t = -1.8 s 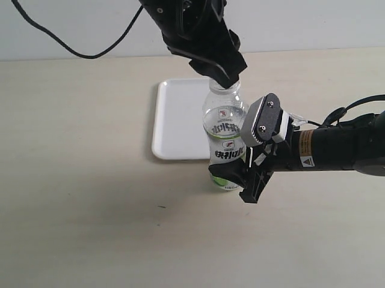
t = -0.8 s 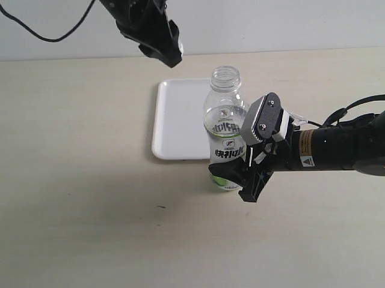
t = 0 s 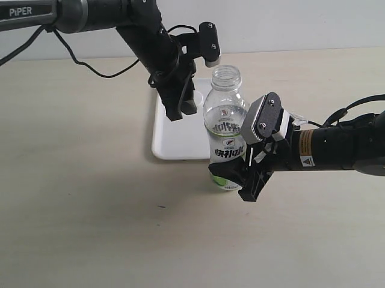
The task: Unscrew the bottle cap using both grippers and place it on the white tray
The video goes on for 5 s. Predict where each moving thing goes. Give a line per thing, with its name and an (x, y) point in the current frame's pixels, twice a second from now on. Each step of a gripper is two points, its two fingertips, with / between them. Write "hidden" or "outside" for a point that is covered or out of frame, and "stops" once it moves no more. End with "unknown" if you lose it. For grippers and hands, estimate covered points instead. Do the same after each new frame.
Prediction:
white bottle cap: (194, 99) (194, 109) hidden (193, 104) hidden hidden (194, 110) stops
robot's left gripper: (192, 93)/(194, 112) (197, 103)/(200, 121) (195, 115)/(198, 132) (190, 99)/(195, 115) (192, 102)/(198, 119) (190, 99)/(200, 121) (184, 96)/(185, 96) (168, 63)/(169, 63) (164, 65)/(165, 65) (165, 72)/(165, 73) (165, 73)/(165, 73)
robot's right gripper: (211, 171)/(224, 144) (211, 171)/(224, 144) (211, 171)/(224, 144) (211, 171)/(224, 144) (211, 171)/(224, 144) (211, 171)/(224, 144) (211, 171)/(224, 144) (209, 174)/(223, 142) (209, 167)/(228, 137) (215, 169)/(236, 142) (220, 166)/(239, 134)

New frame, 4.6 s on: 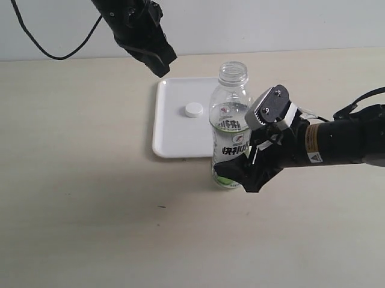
robot's left gripper: (165, 72)/(165, 73) (166, 73)/(166, 73) (166, 73)/(166, 73) (184, 67)/(185, 68) (172, 74)/(172, 74) (66, 137)/(67, 138) (37, 200)/(37, 201) stops
robot's right gripper: (215, 169)/(235, 141) (223, 164)/(242, 132) (235, 132)/(258, 93) (263, 103)/(301, 61) (268, 187)/(297, 133) (262, 219)/(284, 162) (278, 175)/(279, 174) (288, 148)/(288, 148) (289, 143)/(289, 143) outside outside

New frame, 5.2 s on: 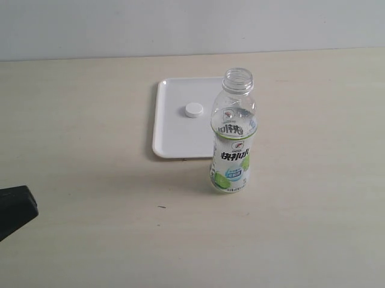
robot's left gripper: (37, 200)/(37, 201) (37, 200)/(37, 201) (37, 200)/(37, 201) (37, 200)/(37, 201) outside outside outside outside stops

